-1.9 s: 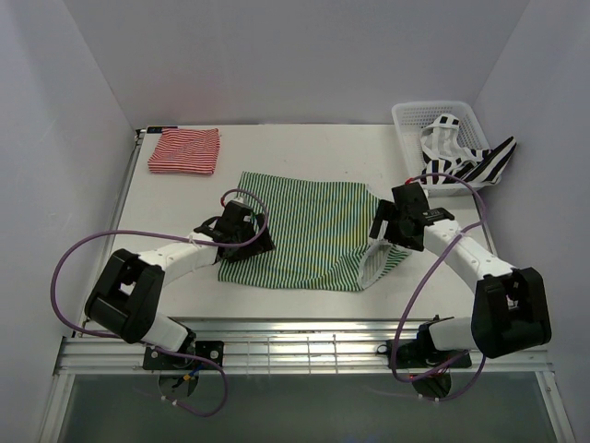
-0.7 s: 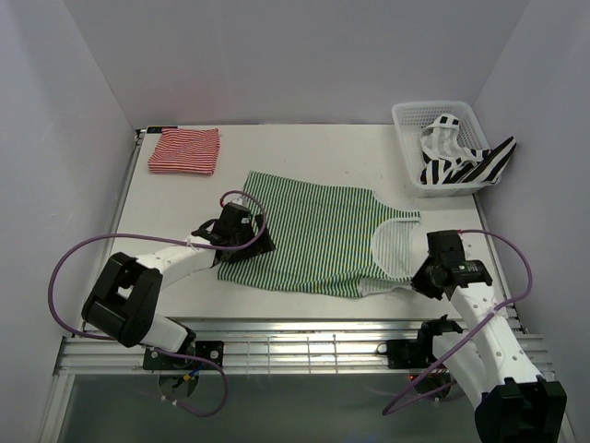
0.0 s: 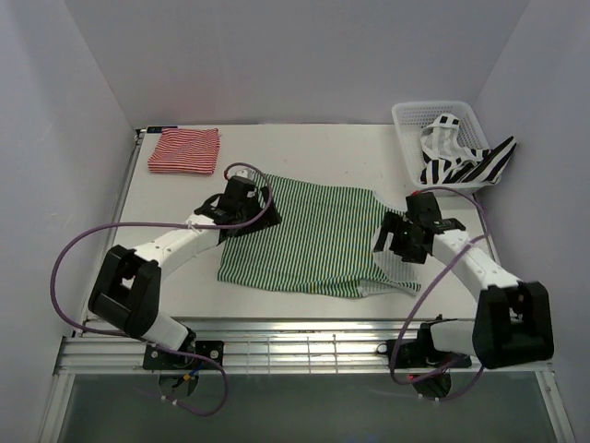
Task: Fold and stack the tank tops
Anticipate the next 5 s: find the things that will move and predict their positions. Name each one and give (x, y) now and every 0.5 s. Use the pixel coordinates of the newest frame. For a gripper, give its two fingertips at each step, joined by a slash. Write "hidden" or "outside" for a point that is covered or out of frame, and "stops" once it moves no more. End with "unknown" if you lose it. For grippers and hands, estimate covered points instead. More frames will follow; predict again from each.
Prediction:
green striped tank top: (314, 237) (313, 240) (311, 251) (309, 260) (309, 260) (309, 260) (309, 259) (309, 249) (291, 163) (295, 225) (283, 168)
robot's left gripper: (254, 229)/(280, 220) (252, 231)/(277, 223) (233, 269)/(259, 257) (214, 216)/(239, 202) (220, 205)/(244, 194) (231, 201)/(243, 195) (240, 199)/(240, 199) (237, 192)/(237, 192) (179, 121)/(179, 121) (167, 113)/(167, 113) (195, 88)/(195, 88)
robot's right gripper: (376, 250)/(402, 259) (360, 236)/(385, 241) (355, 250)/(380, 253) (365, 208)/(393, 211) (379, 206)/(405, 209) (342, 197)/(365, 191) (345, 207)/(359, 203) (357, 189)/(357, 189) (394, 144)/(394, 144) (387, 156)/(388, 155) (396, 122)/(397, 122)

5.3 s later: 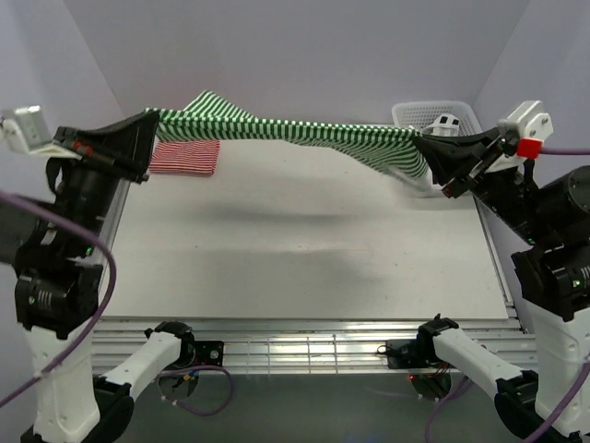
green striped tank top: (286, 131) (290, 185) (296, 222) (302, 228) (302, 227) (302, 227) (302, 227) (302, 228) (303, 225) (304, 220) (304, 216)
robot's left gripper: (152, 107)/(152, 107) (161, 118)/(161, 118) (211, 172)/(234, 160) (202, 150)/(227, 136) (196, 250)/(218, 230) (208, 285)/(222, 270) (221, 275)/(221, 275) (220, 277)/(220, 277) (217, 252)/(217, 252) (219, 237)/(219, 237) (221, 226)/(221, 226)
robot's right gripper: (416, 133)/(417, 132) (426, 156)/(426, 155) (340, 162)/(355, 156) (339, 169)/(365, 159) (336, 272)/(359, 264) (344, 290)/(370, 288) (352, 285)/(361, 285) (353, 287)/(354, 287) (358, 275)/(358, 275) (356, 249)/(356, 249) (357, 237)/(357, 237)

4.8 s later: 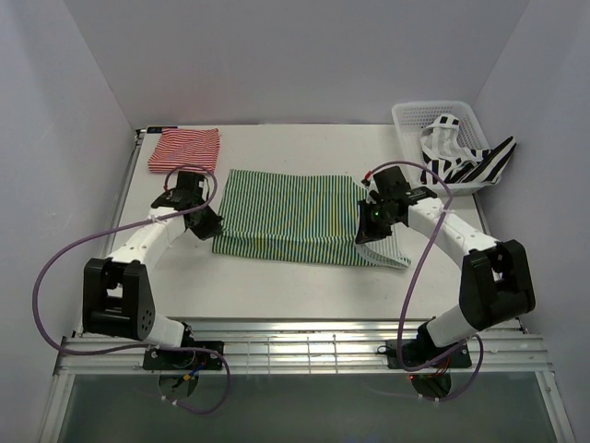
green striped tank top: (304, 218) (304, 215) (304, 213) (304, 213) (305, 213) (299, 249) (300, 257) stops
robot's left gripper: (220, 231)/(220, 231) (222, 219)/(222, 219) (212, 218)/(232, 199) (224, 221)/(244, 202) (228, 226)/(248, 209) (219, 258)/(241, 240) (209, 226)/(233, 209) (218, 206)/(241, 195) (224, 203)/(232, 200) (229, 201)/(230, 201) (229, 201)/(230, 200)
robot's right gripper: (357, 242)/(357, 242) (356, 229)/(356, 229) (350, 218)/(358, 218) (337, 226)/(343, 225) (340, 225)/(341, 225) (338, 262)/(339, 262) (327, 245)/(341, 244) (339, 210)/(364, 210) (341, 215)/(365, 215) (340, 215)/(362, 215) (348, 216)/(355, 216)

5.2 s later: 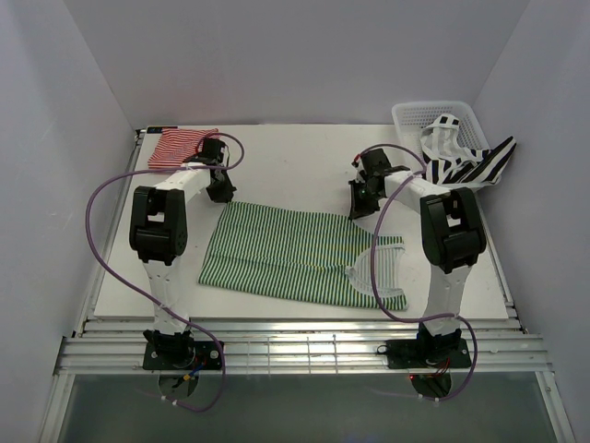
green striped tank top: (300, 257) (308, 240) (310, 247) (312, 252) (312, 253) (312, 253) (312, 253) (312, 253) (312, 254) (311, 253) (310, 248)
robot's left gripper: (229, 201)/(230, 200) (232, 190)/(233, 189) (232, 195)/(233, 195) (227, 211)/(228, 210) (228, 217)/(229, 217) (213, 216)/(237, 204) (244, 213)/(267, 203) (240, 225)/(263, 215) (238, 225)/(262, 215) (238, 225)/(261, 215) (231, 227)/(254, 214)
robot's right gripper: (352, 217)/(352, 217) (355, 195)/(355, 195) (358, 213)/(358, 213) (360, 231)/(360, 231) (358, 241)/(359, 241) (353, 245)/(376, 241) (358, 214)/(382, 215) (374, 237)/(399, 241) (378, 243)/(402, 247) (379, 231)/(403, 235) (379, 233)/(402, 239)

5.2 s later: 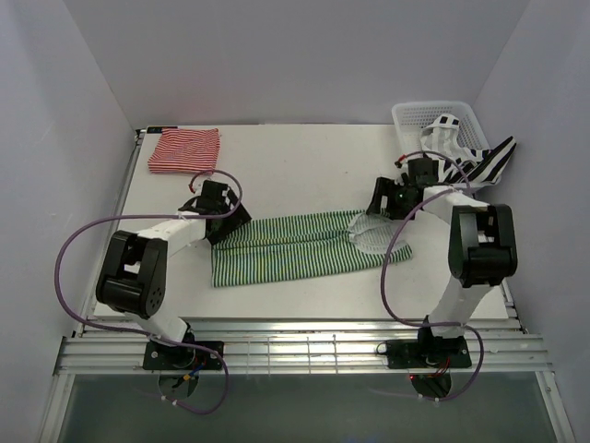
green striped tank top: (309, 246) (301, 246) (295, 252) (292, 249) (293, 245) (304, 219) (314, 211) (314, 211) (314, 211) (315, 211) (315, 205)
robot's left gripper: (225, 236)/(247, 221) (236, 291)/(255, 267) (241, 293)/(263, 270) (228, 279)/(254, 260) (230, 272)/(259, 258) (236, 277)/(264, 265) (250, 280)/(276, 270) (266, 276)/(277, 272) (275, 275)/(275, 275) (274, 280)/(274, 280) (282, 251)/(282, 251)
robot's right gripper: (367, 213)/(390, 218) (313, 170)/(332, 169) (302, 174)/(320, 171) (303, 189)/(326, 179) (293, 257)/(314, 249) (312, 212)/(331, 207) (324, 243)/(342, 238) (325, 276)/(344, 279) (328, 278)/(338, 280) (337, 287)/(337, 287) (335, 264)/(335, 264)

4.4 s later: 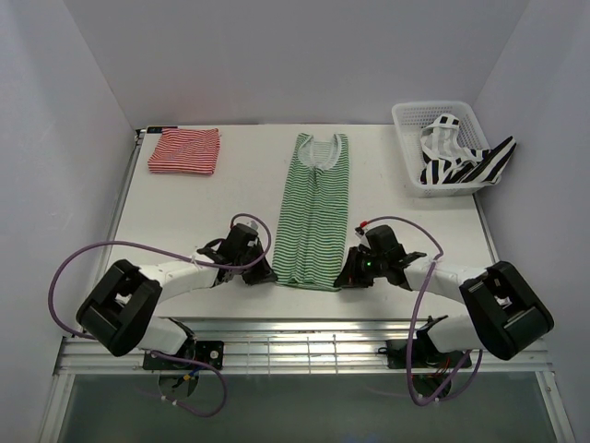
green striped tank top: (314, 213) (315, 207) (315, 194) (317, 183) (317, 179) (316, 178) (316, 178) (316, 178) (316, 178) (316, 182) (321, 215)
robot's left gripper: (276, 278)/(276, 278) (278, 265)/(278, 265) (284, 223)/(284, 223) (291, 184)/(291, 184) (294, 178)/(294, 178) (291, 178)/(291, 178) (292, 179)/(296, 178) (285, 169)/(307, 163) (300, 181)/(319, 174) (296, 209)/(315, 201) (280, 241)/(300, 234)
robot's right gripper: (335, 284)/(335, 284) (337, 275)/(337, 275) (337, 232)/(337, 232) (341, 193)/(341, 193) (340, 183)/(341, 183) (336, 179)/(336, 179) (337, 179)/(342, 181) (332, 170)/(349, 176) (316, 189)/(330, 195) (323, 209)/(336, 217) (322, 251)/(338, 256)

